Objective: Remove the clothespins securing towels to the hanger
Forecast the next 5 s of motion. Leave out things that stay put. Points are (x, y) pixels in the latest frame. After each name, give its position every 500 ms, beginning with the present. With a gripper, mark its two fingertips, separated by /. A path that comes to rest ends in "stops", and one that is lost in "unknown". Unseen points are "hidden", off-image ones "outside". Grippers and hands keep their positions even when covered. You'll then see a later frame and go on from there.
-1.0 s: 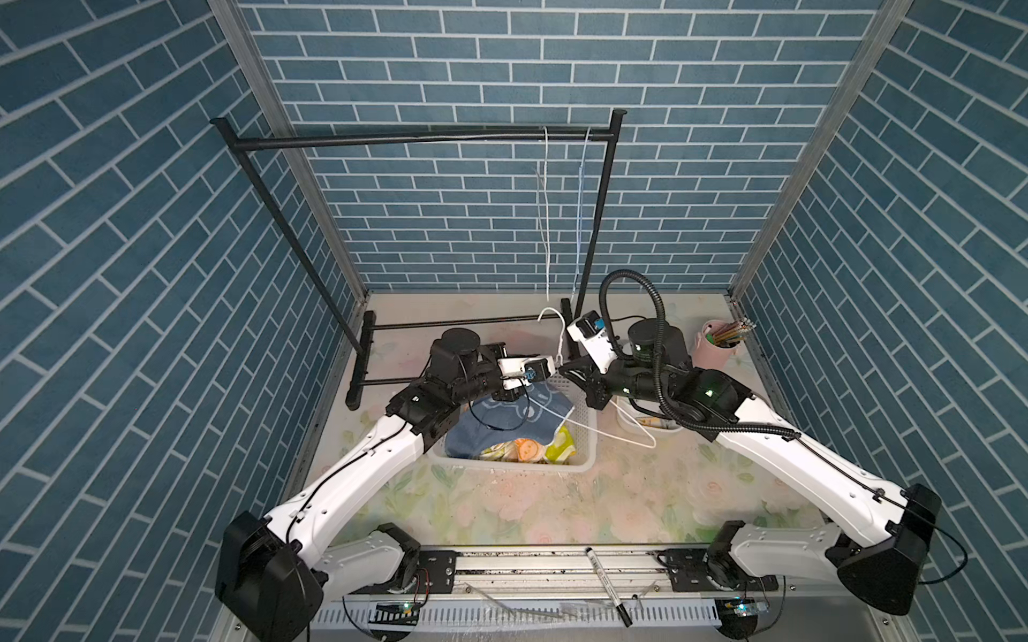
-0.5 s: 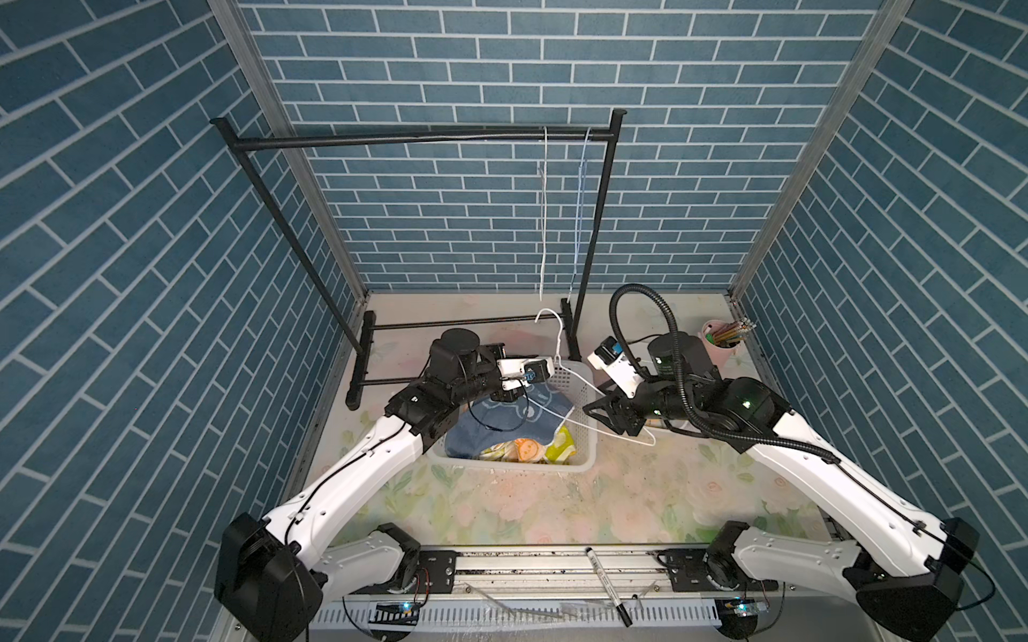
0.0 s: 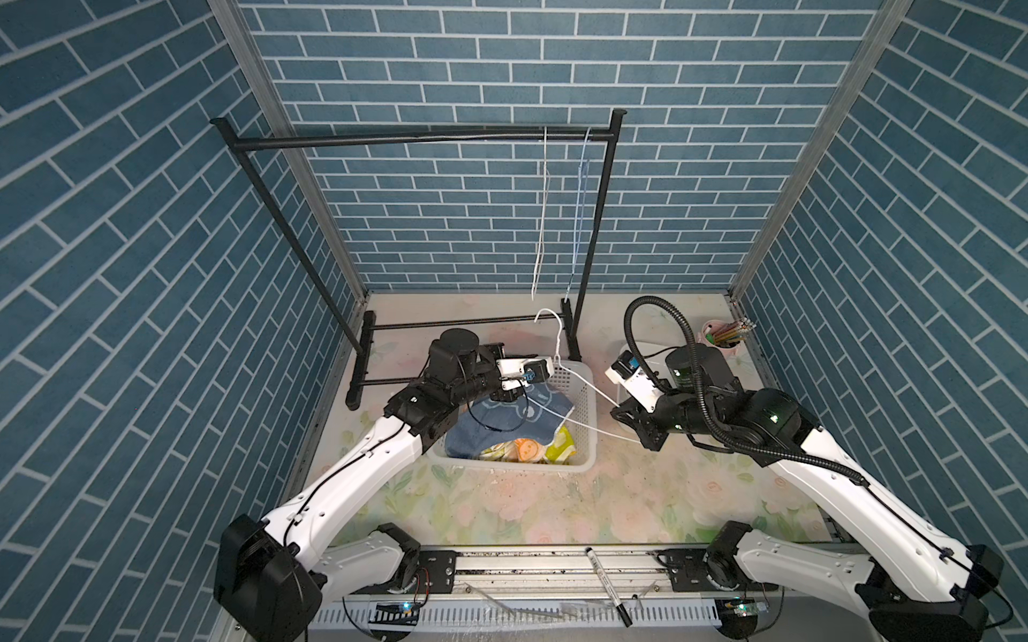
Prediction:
white wire hanger: (565, 387) (556, 374) (533, 356) (455, 263) (464, 201) (468, 198) (485, 200) (489, 205) (503, 210) (501, 210) (491, 209)
left gripper: (557, 361)/(557, 369) (525, 350)/(537, 382) (471, 368)/(495, 398) (456, 377)/(480, 406) (451, 383)/(475, 408) (450, 385)/(474, 409) (451, 385)/(476, 409) (452, 383)/(477, 409) (445, 381)/(473, 404) (403, 379)/(445, 380) (388, 376)/(435, 376)
right gripper: (610, 414)/(620, 403) (606, 403)/(612, 396) (586, 390)/(593, 384) (506, 323)/(514, 316) (484, 268)/(490, 264) (477, 260)/(483, 255) (487, 258)/(493, 253) (486, 260)/(496, 256) (501, 261)/(524, 260) (579, 290)/(608, 295) (657, 332)/(688, 333)

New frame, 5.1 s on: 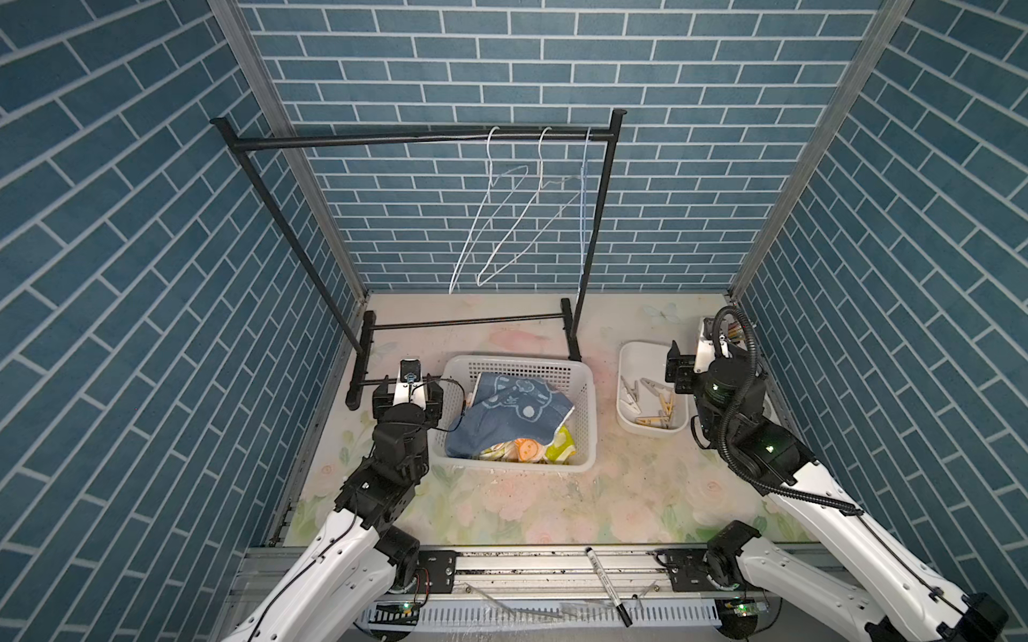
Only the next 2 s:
left gripper: (385, 376)/(434, 376) (372, 387)/(420, 383) (369, 393)/(416, 388) (380, 385)/(425, 380) (390, 376)/(433, 371)
right gripper: (673, 340)/(704, 340) (689, 368)/(723, 366) (696, 390)/(739, 390) (692, 382)/(733, 385) (689, 374)/(728, 381)

